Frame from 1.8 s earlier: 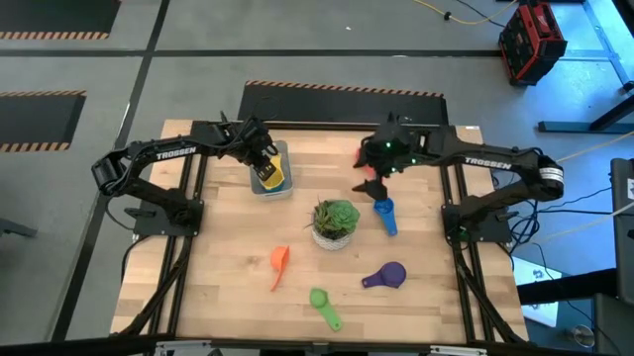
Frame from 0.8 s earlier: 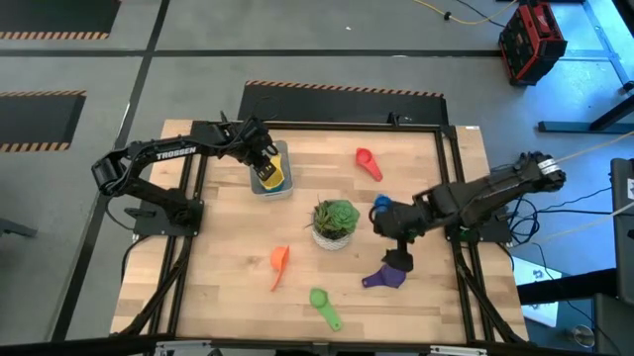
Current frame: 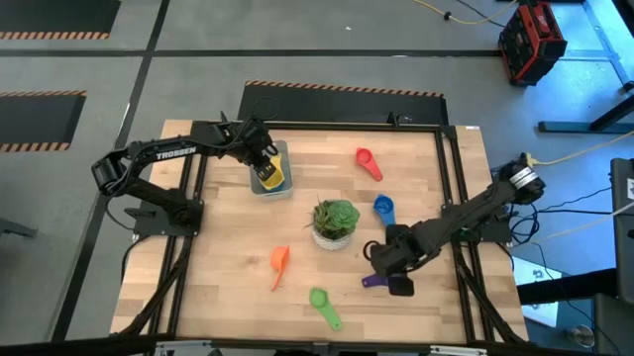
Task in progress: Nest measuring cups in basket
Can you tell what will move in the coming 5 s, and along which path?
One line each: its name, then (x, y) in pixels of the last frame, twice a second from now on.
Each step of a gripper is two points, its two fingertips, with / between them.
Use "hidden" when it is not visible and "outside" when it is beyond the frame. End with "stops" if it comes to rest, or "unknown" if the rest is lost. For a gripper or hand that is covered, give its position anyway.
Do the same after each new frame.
purple measuring cup: (387, 276) (387, 276) hidden hidden hidden hidden hidden (385, 221) (381, 199) (368, 166) (349, 164)
robot's left gripper: (265, 160)/(269, 164) (265, 160)/(269, 164) (265, 160)/(269, 164) (265, 160)/(269, 164) (265, 160)/(269, 164) (265, 160)/(269, 164) (265, 159)/(270, 164) (266, 159)/(270, 164) (266, 159)/(270, 164) (266, 157)/(270, 162) (262, 144)/(266, 150)
robot's right gripper: (391, 280)/(390, 254) (396, 286)/(395, 260) (397, 286)/(396, 261) (396, 282)/(395, 259) (396, 281)/(396, 259) (404, 276)/(404, 255) (402, 267)/(402, 245) (398, 246)/(401, 225) (390, 210)/(396, 189) (367, 179)/(371, 157) (344, 168)/(343, 147)

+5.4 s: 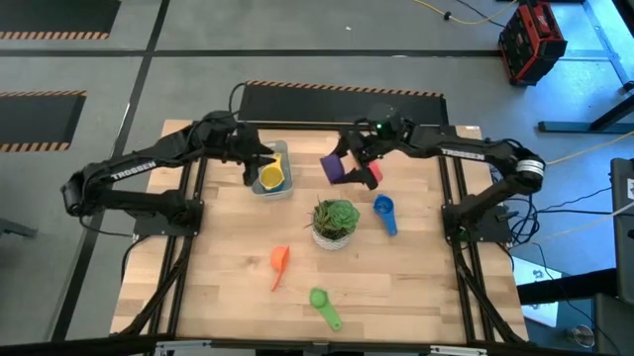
purple measuring cup: (334, 168) (325, 177) (324, 178) (325, 179) (324, 183) (323, 190) (323, 194) (324, 196) (323, 195) (318, 191) (313, 187)
robot's left gripper: (275, 153)/(276, 161) (286, 161)/(286, 169) (301, 167)/(300, 175) (314, 168)/(313, 177) (316, 169)/(314, 178) (317, 180)/(315, 189) (321, 189)/(318, 198) (320, 193)/(318, 196) stops
robot's right gripper: (333, 182)/(324, 164) (328, 191)/(317, 177) (327, 191)/(316, 177) (327, 193)/(316, 179) (327, 197)/(316, 184) (326, 204)/(314, 189) (326, 207)/(313, 193) (326, 208)/(313, 193) (329, 209)/(313, 194) (329, 210)/(314, 194) (320, 201)/(310, 185)

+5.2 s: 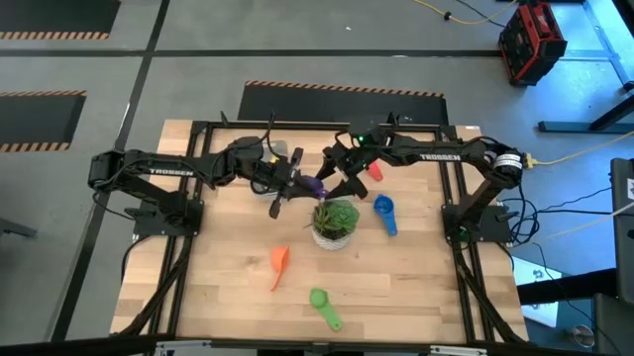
purple measuring cup: (311, 186) (309, 179) (296, 153) (278, 144) (272, 151) (276, 167) (274, 168) (272, 169) stops
robot's left gripper: (319, 194)/(319, 194) (319, 188)/(319, 188) (304, 141)/(304, 141) (288, 128)/(288, 128) (286, 137)/(286, 137) (286, 151)/(286, 151) (281, 157)/(281, 157) (281, 156)/(281, 156) (279, 154)/(281, 154) (278, 153)/(281, 152) (289, 144)/(291, 146)
robot's right gripper: (325, 197)/(314, 181) (334, 178)/(322, 165) (341, 156)/(332, 142) stops

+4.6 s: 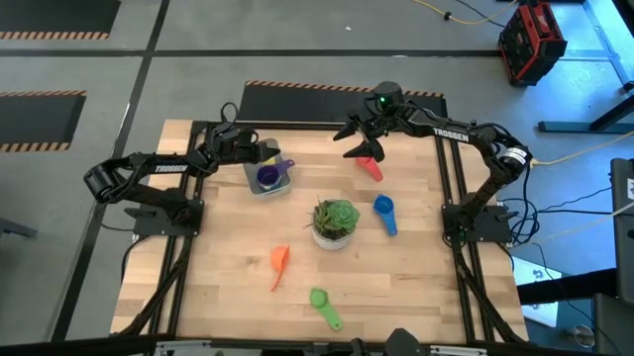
robot's left gripper: (278, 151)/(281, 151) (294, 142)/(296, 144) (299, 135)/(302, 139) (302, 143)/(304, 147) (301, 169)/(303, 173) (294, 188)/(296, 191) (294, 186)/(297, 190) (294, 185)/(296, 189) (277, 177)/(279, 182) (253, 167)/(256, 171) (251, 170)/(255, 174)
robot's right gripper: (343, 156)/(334, 140) (343, 156)/(334, 140) (343, 156)/(334, 140) (343, 156)/(334, 140) (343, 156)/(334, 140) (343, 156)/(334, 140) (343, 156)/(334, 140) (342, 158)/(332, 142) (324, 150)/(324, 131) (317, 145)/(318, 127) (305, 149)/(307, 133)

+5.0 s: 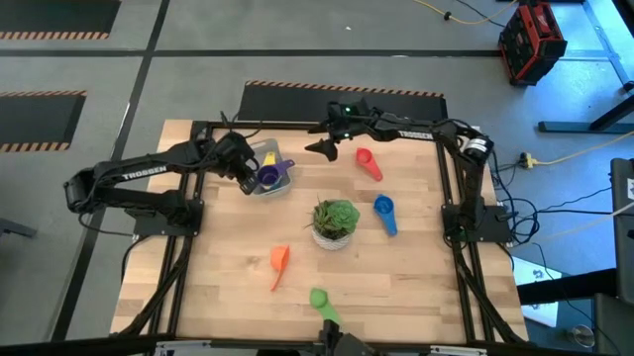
robot's left gripper: (251, 170)/(255, 174) (257, 173)/(260, 177) (259, 173)/(262, 177) (269, 163)/(273, 167) (279, 145)/(282, 149) (281, 129)/(286, 136) (297, 124)/(305, 133) (298, 137)/(305, 147) (291, 142)/(298, 151) (291, 143)/(298, 152) (291, 151)/(298, 161)
robot's right gripper: (305, 149)/(307, 133) (304, 156)/(308, 141) (303, 162)/(308, 148) (301, 161)/(307, 146) (301, 156)/(305, 140) (315, 147)/(318, 131) (325, 150)/(325, 136) (342, 145)/(342, 132) stops

